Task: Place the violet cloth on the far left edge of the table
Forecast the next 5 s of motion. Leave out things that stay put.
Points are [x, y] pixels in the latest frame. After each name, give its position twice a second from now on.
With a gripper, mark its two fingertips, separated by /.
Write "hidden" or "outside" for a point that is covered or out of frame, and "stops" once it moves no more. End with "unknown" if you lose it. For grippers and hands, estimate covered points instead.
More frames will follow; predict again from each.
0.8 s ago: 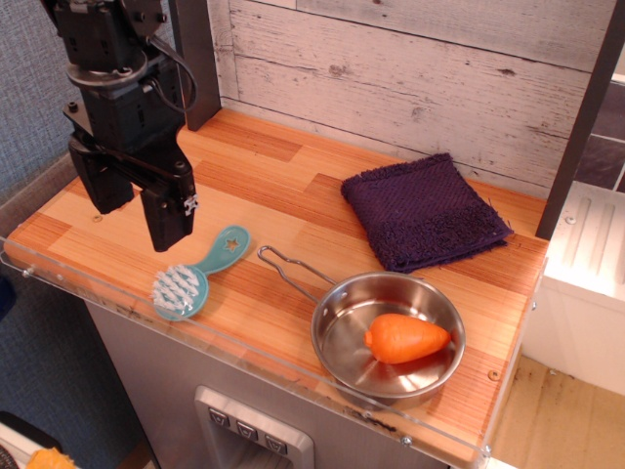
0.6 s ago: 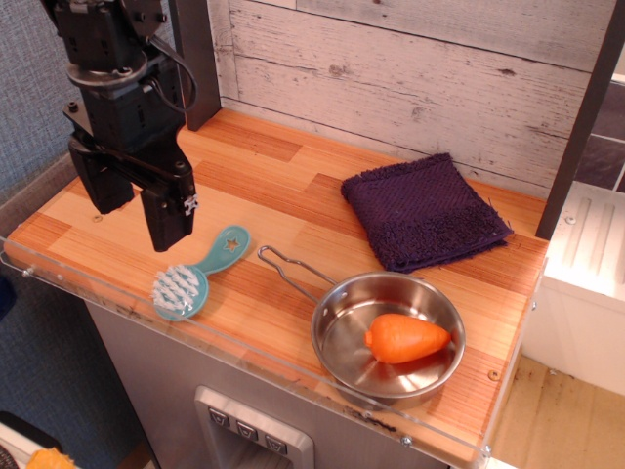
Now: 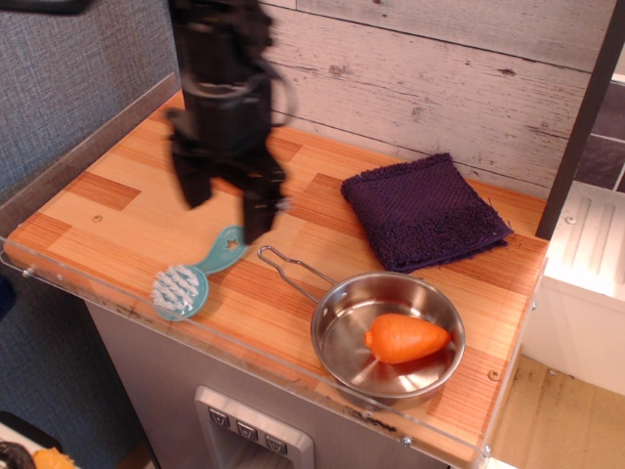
violet cloth: [423, 212] [423, 212] [423, 212] [424, 210] [424, 208] [356, 183] [277, 156] [228, 159] [199, 161] stops
black robot gripper: [197, 203]/[255, 239] [298, 193]/[361, 222] [370, 194]/[436, 219] [380, 205]/[442, 233] [379, 209]/[437, 238] [315, 184]/[374, 204] [239, 159]/[296, 172] [191, 164]/[248, 176] [162, 143]/[218, 155] [139, 90]/[201, 102] [98, 106]/[157, 122]

